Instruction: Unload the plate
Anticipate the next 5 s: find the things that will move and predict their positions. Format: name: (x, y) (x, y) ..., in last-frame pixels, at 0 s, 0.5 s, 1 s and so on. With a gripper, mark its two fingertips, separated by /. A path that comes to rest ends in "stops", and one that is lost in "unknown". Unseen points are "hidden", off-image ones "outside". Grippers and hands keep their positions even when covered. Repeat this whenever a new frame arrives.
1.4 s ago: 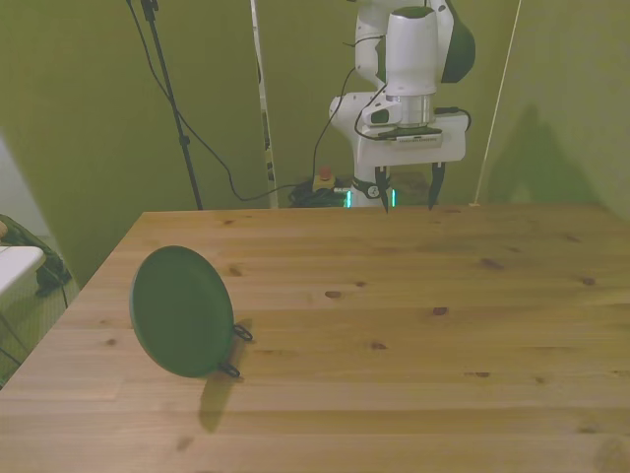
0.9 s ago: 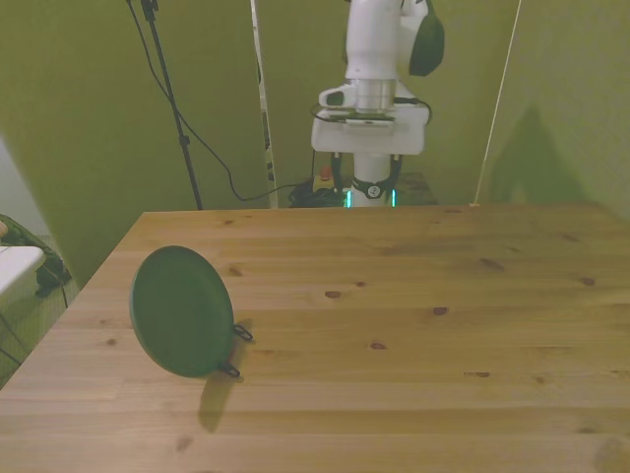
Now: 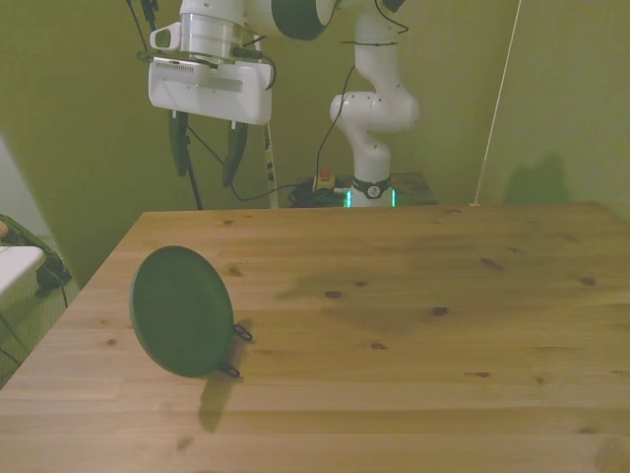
green plate: (182, 311) (182, 311) (182, 311) (182, 311) (182, 311) (182, 311) (182, 311) (174, 308) (184, 292) (243, 249) (346, 292)
gripper: (184, 173)/(225, 183) (164, 196)/(207, 209) (153, 212)/(203, 233) (130, 223)/(179, 250) (119, 241)/(167, 269) (120, 246)/(168, 273) (129, 249)/(159, 266) (139, 255)/(149, 260) (142, 244)/(142, 244) (192, 197)/(192, 197) (304, 246)/(304, 246)

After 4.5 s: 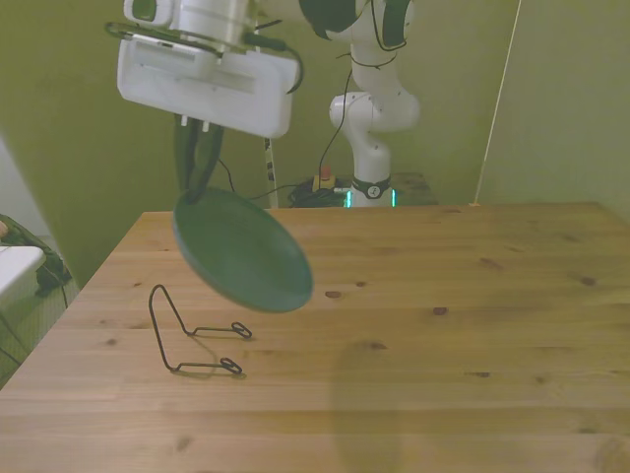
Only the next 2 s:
green plate: (243, 249) (346, 292) (379, 329) (364, 349) (362, 348)
gripper: (192, 197)/(192, 197) (304, 246)/(304, 246) (320, 302)/(320, 302) (311, 327)/(311, 327) (308, 327)/(309, 327)

